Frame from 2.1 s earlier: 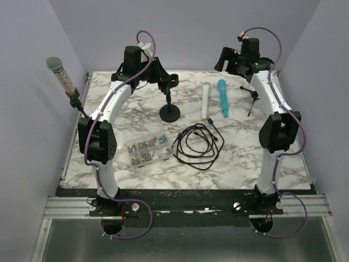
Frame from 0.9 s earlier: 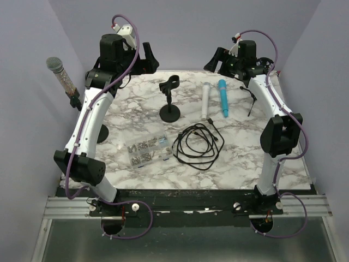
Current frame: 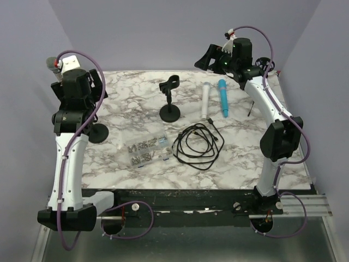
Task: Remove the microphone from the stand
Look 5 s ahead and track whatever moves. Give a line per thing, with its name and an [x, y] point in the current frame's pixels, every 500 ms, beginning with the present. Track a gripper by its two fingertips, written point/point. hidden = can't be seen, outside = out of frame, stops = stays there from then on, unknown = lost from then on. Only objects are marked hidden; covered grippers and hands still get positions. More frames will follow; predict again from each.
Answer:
glitter microphone: [63, 77] [63, 77] hidden hidden hidden [83, 93] [87, 95] [88, 89] [86, 72] [94, 72] [111, 71]
black stand with spring clip: [90, 121] [90, 121] [90, 121] [91, 122] [94, 123] [97, 123] [101, 127] [103, 126] [103, 121] [104, 120] [108, 107]
robot's left gripper: [73, 96]/[96, 88] [55, 92]/[76, 79] [57, 83]/[77, 71] [64, 79]/[71, 75] [70, 76]/[79, 73] [79, 84]/[88, 82] [86, 92]/[95, 91] [84, 102]/[104, 98] [72, 95]/[94, 87] [85, 88]/[102, 82] [85, 76]/[103, 71]
robot's right gripper: [196, 65]/[208, 67] [197, 64]/[210, 66] [197, 65]/[210, 68] [197, 65]/[210, 67] [197, 65]/[209, 67] [183, 65]/[196, 65] [149, 77]/[161, 71] [126, 91]/[135, 81] [114, 101]/[123, 91] [122, 100]/[134, 89] [126, 103]/[138, 91]

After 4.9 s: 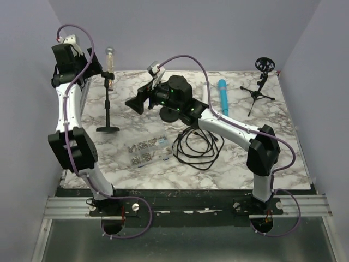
glitter microphone: [110, 69] [115, 83] [110, 82] [110, 82] [108, 82] [108, 82] [108, 82] [108, 81] [99, 70] [107, 46] [139, 45]
black stand with spring clip: [108, 107] [106, 111] [99, 110] [97, 110] [93, 111] [94, 111] [95, 111] [96, 110] [92, 105] [99, 92] [120, 94]
robot's left gripper: [82, 71]/[100, 66] [92, 77]/[109, 73] [101, 97]/[116, 92] [97, 92]/[113, 87] [89, 103]/[103, 98] [93, 113]/[101, 111] [94, 112]/[99, 111] [95, 112]/[99, 111] [89, 104]/[94, 103] [97, 91]/[102, 90] [124, 90]/[129, 90]
robot's right gripper: [125, 102]/[137, 90] [130, 97]/[142, 84] [131, 97]/[144, 83] [131, 98]/[144, 84] [131, 99]/[144, 85] [132, 101]/[145, 87] [133, 101]/[146, 87] [133, 100]/[146, 86] [134, 98]/[147, 86] [136, 82]/[150, 73] [143, 72]/[157, 67]

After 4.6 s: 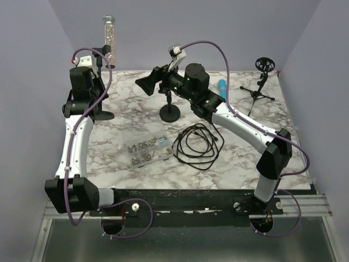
glitter microphone: [110, 41] [144, 46] [171, 49] [175, 50] [181, 55] [185, 56] [186, 57] [192, 59] [200, 63] [223, 82] [259, 107]
black stand with spring clip: [100, 88] [123, 94] [142, 99] [144, 99] [148, 102] [150, 103] [157, 102] [172, 102] [187, 105] [210, 118] [239, 139]
robot's left gripper: [99, 90]/[104, 89] [127, 91]/[132, 91] [143, 100]/[148, 101] [145, 99]/[149, 100] [149, 101]/[153, 103] [150, 102]/[155, 104] [148, 100]/[160, 105] [150, 98]/[166, 107] [151, 92]/[164, 101] [184, 88]/[192, 101] [214, 93]/[219, 110]
robot's right gripper: [136, 81]/[150, 73] [144, 70]/[158, 66] [161, 55]/[175, 56] [172, 61]/[186, 64] [174, 53]/[188, 57] [176, 52]/[186, 56] [178, 52]/[184, 55] [184, 57]/[190, 58] [188, 61]/[194, 56] [214, 83]/[223, 79] [253, 105]/[263, 103]

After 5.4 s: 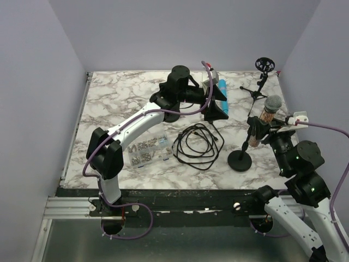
glitter microphone: [264, 120] [264, 127] [264, 127] [263, 128] [263, 128] [268, 126] [285, 118] [290, 114] [293, 112] stops
robot's left gripper: [227, 100]/[229, 117] [246, 110]/[241, 127] [257, 117]/[248, 131] [256, 121]/[248, 133] [254, 126]/[251, 130] [252, 127]/[250, 130] [252, 125]/[251, 129] [250, 127]/[249, 133] [249, 129]/[248, 135] [246, 134]/[245, 140] [247, 132]/[246, 140]
robot's right gripper: [257, 117]/[267, 115] [256, 125]/[266, 122] [254, 126]/[264, 123] [255, 126]/[264, 123] [255, 126]/[265, 123] [257, 126]/[267, 123] [274, 115]/[286, 112] [282, 109]/[294, 107] stops

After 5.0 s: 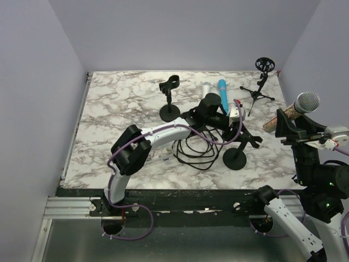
glitter microphone: [292, 111] [288, 110] [273, 101] [255, 89] [232, 84] [219, 89] [218, 94] [216, 97] stops
blue microphone: [224, 98] [224, 98] [224, 98] [224, 98] [224, 98] [224, 98] [224, 98] [225, 98] [232, 98] [237, 99] [237, 99]
robot's left gripper: [247, 132]/[246, 139] [240, 130]/[240, 147] [232, 117]/[235, 136] [205, 101]/[216, 120] [167, 97]/[183, 114] [154, 94]/[173, 109] [152, 93]/[172, 107] stops
robot's right gripper: [281, 107]/[293, 106] [279, 108]/[291, 106] [270, 102]/[282, 100] [247, 86]/[258, 85] [225, 80]/[234, 80] [215, 84]/[223, 84] [215, 89]/[223, 89] [213, 92]/[221, 92] [212, 96]/[219, 96] [209, 93]/[222, 93] [212, 84]/[227, 84]

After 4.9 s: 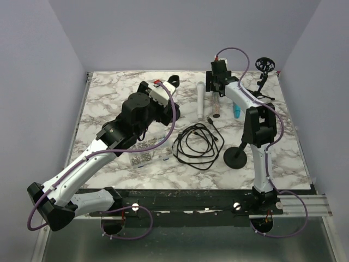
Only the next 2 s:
robot's left gripper: [153, 93]/[172, 107] [140, 86]/[162, 96] [118, 84]/[142, 91] [111, 79]/[137, 85] [107, 75]/[133, 80]
robot's right gripper: [211, 88]/[224, 88] [223, 77]/[243, 79] [255, 83]/[276, 88] [261, 84]/[283, 90] [259, 80]/[281, 87]

